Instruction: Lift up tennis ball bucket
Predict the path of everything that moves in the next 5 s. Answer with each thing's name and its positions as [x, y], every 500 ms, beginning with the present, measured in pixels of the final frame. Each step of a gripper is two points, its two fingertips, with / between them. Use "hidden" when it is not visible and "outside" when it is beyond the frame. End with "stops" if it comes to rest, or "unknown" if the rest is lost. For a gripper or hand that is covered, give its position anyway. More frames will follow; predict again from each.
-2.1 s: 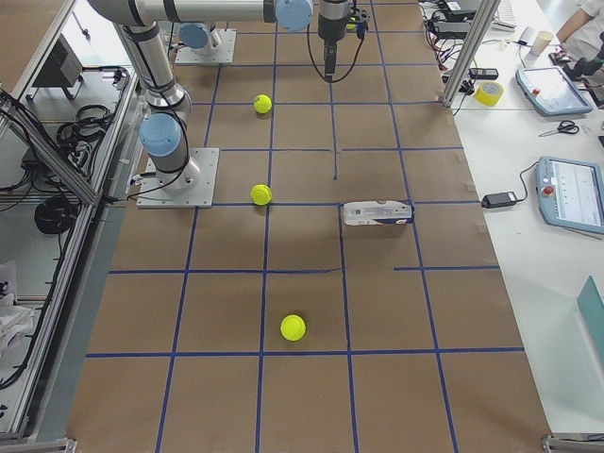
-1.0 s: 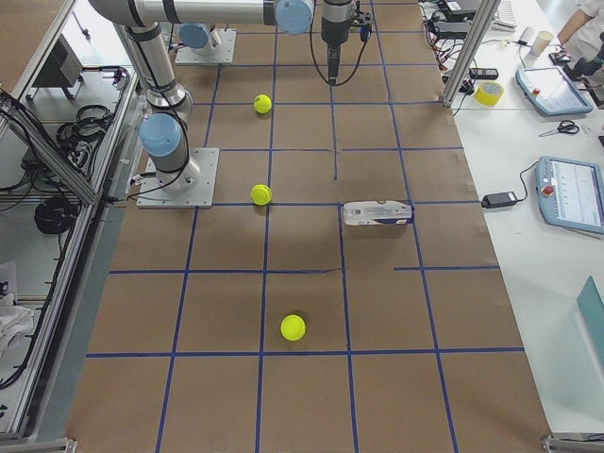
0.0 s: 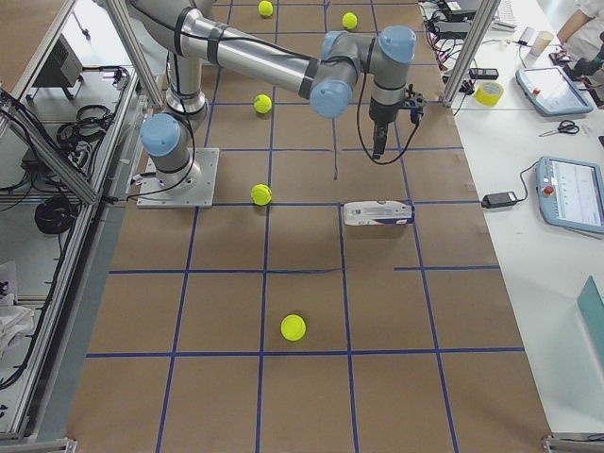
white tennis ball can: [378, 213] [378, 213] [378, 213] [378, 213] [378, 213] [378, 213] [378, 213] [381, 210] [383, 195] [384, 158] [374, 121]
robot's right gripper: [377, 136]/[376, 158] [386, 170]/[386, 193] [386, 196]/[386, 219] [381, 203]/[381, 226] [376, 205]/[376, 227] [375, 206]/[375, 227] [375, 206]/[375, 228] [375, 207]/[376, 225] [380, 198]/[382, 212] [379, 158]/[387, 169] [374, 115]/[387, 122]

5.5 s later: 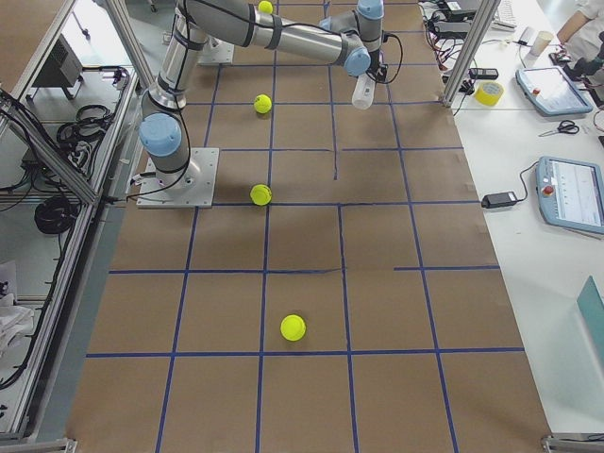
white tennis ball can: [365, 85] [356, 81] [347, 76] [345, 76] stops
robot's left gripper: outside outside outside outside outside outside outside outside outside [332, 2]/[334, 10] [345, 24]/[347, 29]
robot's right gripper: [361, 85]/[374, 87] [349, 79]/[363, 79] [341, 79]/[354, 78] [335, 79]/[349, 78] [335, 80]/[350, 79] [334, 81]/[351, 80] [333, 77]/[354, 78] [337, 74]/[359, 76] [337, 66]/[361, 74] [328, 57]/[351, 69] [333, 48]/[349, 64]

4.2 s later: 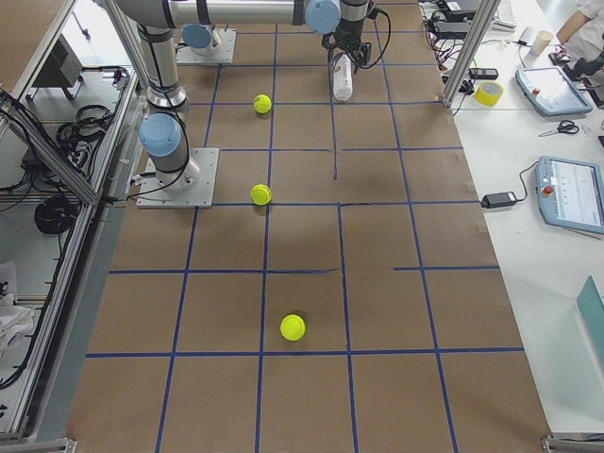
white tennis ball can: [343, 78] [343, 78] [343, 78] [343, 78] [343, 78] [344, 76] [349, 70] [353, 64] [357, 54] [359, 45] [361, 46]
robot's left gripper: outside [338, 13]/[341, 20] [347, 32]/[349, 36] [348, 44]/[349, 46] [346, 53]/[347, 54] [343, 60]/[344, 60] [343, 63]/[344, 63] [353, 51]/[353, 51] [359, 39]/[359, 39] [362, 34]/[362, 34] [363, 38]/[363, 38]
robot's right gripper: [332, 62]/[355, 73] [329, 54]/[349, 67] [337, 44]/[350, 60] [342, 41]/[349, 58] [338, 43]/[344, 61] [338, 43]/[341, 62] stops

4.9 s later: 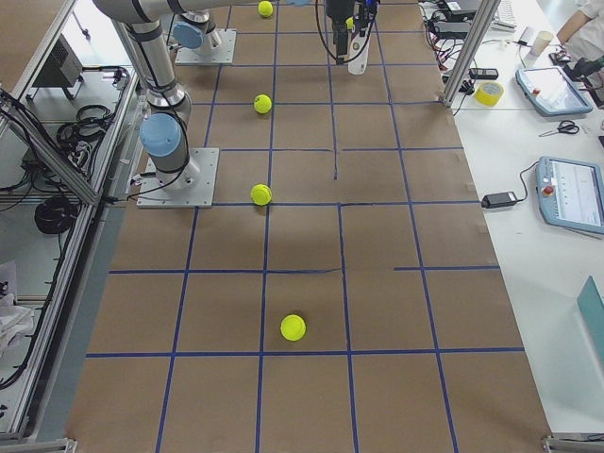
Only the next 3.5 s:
robot's left gripper: [363, 37]/[363, 37] [365, 43]/[365, 43] [364, 38]/[366, 45] [360, 22]/[364, 32] outside/[360, 4] outside outside outside

